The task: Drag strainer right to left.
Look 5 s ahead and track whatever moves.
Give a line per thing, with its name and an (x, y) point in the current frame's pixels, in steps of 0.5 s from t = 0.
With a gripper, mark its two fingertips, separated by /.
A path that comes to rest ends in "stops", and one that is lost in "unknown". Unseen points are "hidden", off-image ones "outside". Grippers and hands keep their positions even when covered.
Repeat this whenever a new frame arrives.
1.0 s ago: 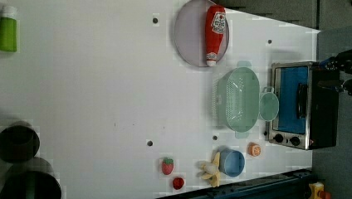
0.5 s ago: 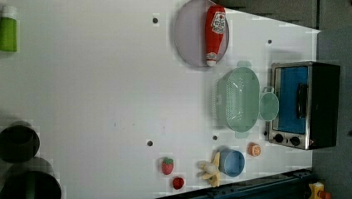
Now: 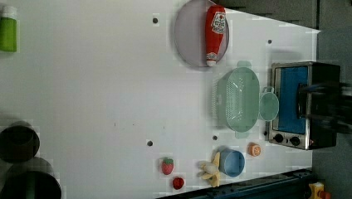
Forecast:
green oval strainer: (238, 100) (238, 100) (238, 100) (234, 101) (225, 102) (212, 102) (198, 103) (172, 108) (162, 106) (153, 102) (140, 103)
black robot gripper: (300, 89)/(303, 116) (270, 91)/(272, 116) (239, 92)/(241, 116) (223, 93)/(223, 117) (213, 95)/(213, 120) (198, 94)/(199, 120) (182, 91)/(183, 119) (155, 97)/(159, 123) (140, 94)/(143, 122) (129, 89)/(130, 118) (114, 91)/(116, 120)

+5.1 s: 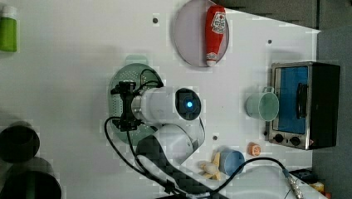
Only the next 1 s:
black robot gripper: (111, 92)/(112, 121) (141, 99)/(151, 126) (259, 53)/(268, 87)

